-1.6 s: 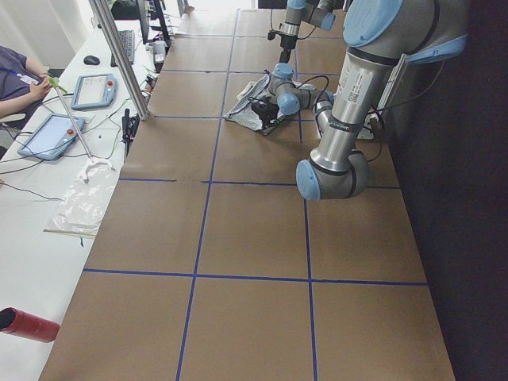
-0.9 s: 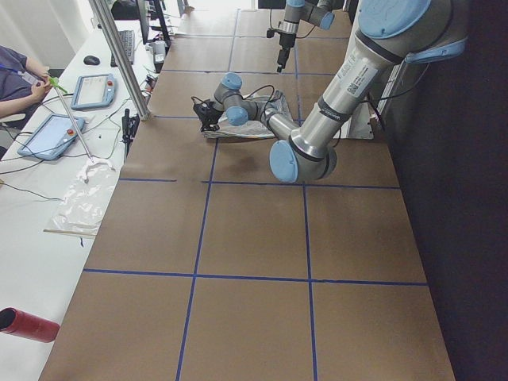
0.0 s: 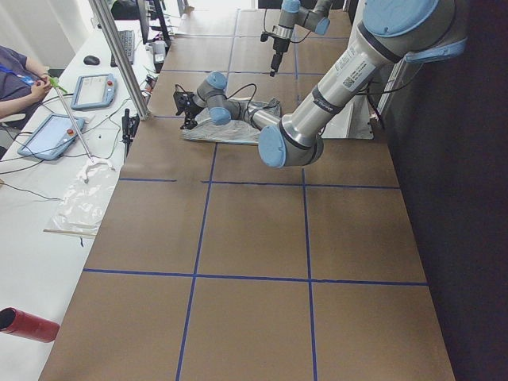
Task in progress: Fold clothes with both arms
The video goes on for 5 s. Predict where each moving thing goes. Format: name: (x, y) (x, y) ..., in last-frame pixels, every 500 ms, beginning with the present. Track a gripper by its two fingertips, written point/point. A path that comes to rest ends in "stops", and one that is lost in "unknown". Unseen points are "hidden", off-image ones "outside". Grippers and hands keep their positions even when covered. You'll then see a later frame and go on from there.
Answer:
robot's left gripper: (181, 128)/(178, 117) (198, 130)/(194, 115) (209, 130)/(206, 114) stops
robot's right gripper: (272, 77)/(276, 73) (265, 92)/(265, 84) (262, 107)/(260, 96) (267, 108)/(264, 96) (268, 108)/(265, 96) (265, 103)/(261, 91) (264, 95)/(260, 83) (267, 97)/(262, 87) (273, 105)/(269, 97) (272, 106)/(270, 101) (271, 104)/(271, 103)

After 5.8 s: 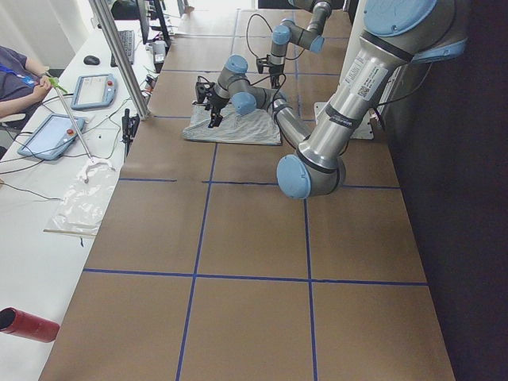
robot's left gripper: (210, 128)/(207, 112) (210, 128)/(207, 112) (210, 127)/(207, 111) (211, 126)/(208, 109) (211, 126)/(208, 109) (211, 125)/(208, 109) (212, 124)/(209, 107) (220, 114)/(217, 96) (222, 108)/(219, 90) stops
robot's right gripper: (273, 94)/(273, 94) (274, 95)/(274, 92) (251, 95)/(250, 85) (235, 101)/(233, 89) (235, 103)/(232, 90) (229, 93)/(226, 81) (221, 87)/(218, 76) (218, 89)/(216, 79) (213, 100)/(210, 89) (214, 103)/(211, 91) (211, 99)/(207, 87)

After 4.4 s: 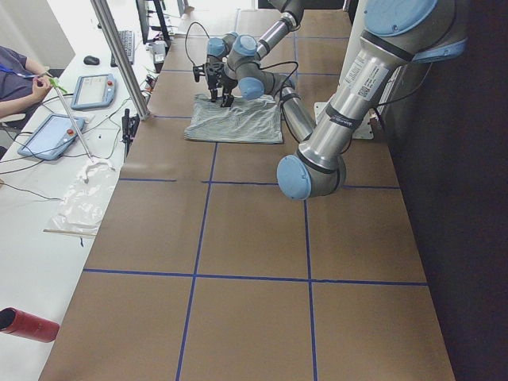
robot's left gripper: (222, 107)/(219, 89) (222, 107)/(219, 89) (222, 107)/(219, 89) (232, 114)/(227, 97) (266, 130)/(256, 117) (281, 141)/(269, 130) (283, 144)/(271, 134) (284, 145)/(274, 135) (281, 143)/(276, 138) (279, 139)/(278, 138) (279, 135)/(279, 134)
robot's right gripper: (213, 102)/(211, 91) (212, 101)/(209, 89) (209, 95)/(205, 84) (212, 89)/(208, 78) (230, 82)/(230, 73) (241, 85)/(241, 77) (242, 85)/(243, 77) (242, 85)/(243, 77) (242, 86)/(243, 77) (242, 85)/(243, 77) (249, 86)/(254, 78)

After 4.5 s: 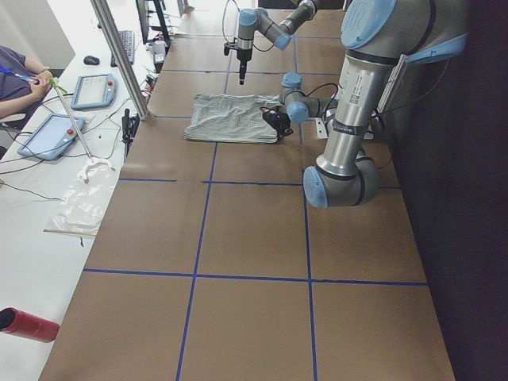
robot's right gripper: (242, 85)/(243, 77) (249, 86)/(254, 78) (261, 95)/(272, 89) (269, 102)/(281, 94) (268, 106)/(280, 99) (269, 109)/(281, 101) (270, 108)/(281, 100) stops

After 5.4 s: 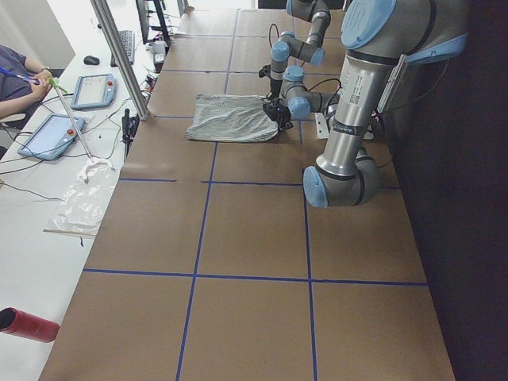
striped shirt: (236, 118) (241, 119) (247, 120) (251, 121) (249, 122) (245, 123) (241, 125) (239, 124) stops
robot's left gripper: (279, 132)/(279, 132) (280, 131)/(280, 131) (294, 124)/(294, 123) (300, 120)/(300, 120) (276, 116)/(276, 116) (254, 121)/(253, 120) (245, 126)/(245, 125) (221, 133)/(218, 129) (201, 143)/(194, 129) (201, 136)/(194, 120) (201, 135)/(194, 119)
robot's right gripper: (276, 106)/(276, 106) (275, 105)/(276, 105) (281, 99)/(281, 98) (286, 98)/(287, 98) (267, 92)/(267, 92) (241, 98)/(241, 98) (227, 103)/(228, 103) (217, 103)/(219, 103) (200, 101)/(211, 97) (210, 101)/(221, 95) (247, 107)/(253, 98)

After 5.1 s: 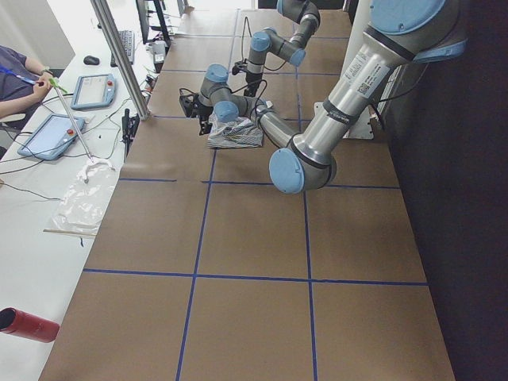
robot's left gripper: (201, 135)/(194, 119) (201, 135)/(194, 119) (202, 138)/(195, 122) (202, 138)/(195, 122) (202, 138)/(195, 122) (201, 137)/(195, 121) (200, 137)/(193, 121) (200, 137)/(193, 121) (207, 136)/(201, 122) (220, 137)/(215, 127) (220, 140)/(216, 131)
robot's right gripper: (251, 107)/(256, 98) (258, 108)/(256, 100) (264, 114)/(259, 107) (265, 114)/(261, 109) (264, 114)/(262, 111) (263, 113)/(263, 112) (259, 111)/(259, 111) (251, 106)/(251, 106) (245, 104)/(245, 104) stops

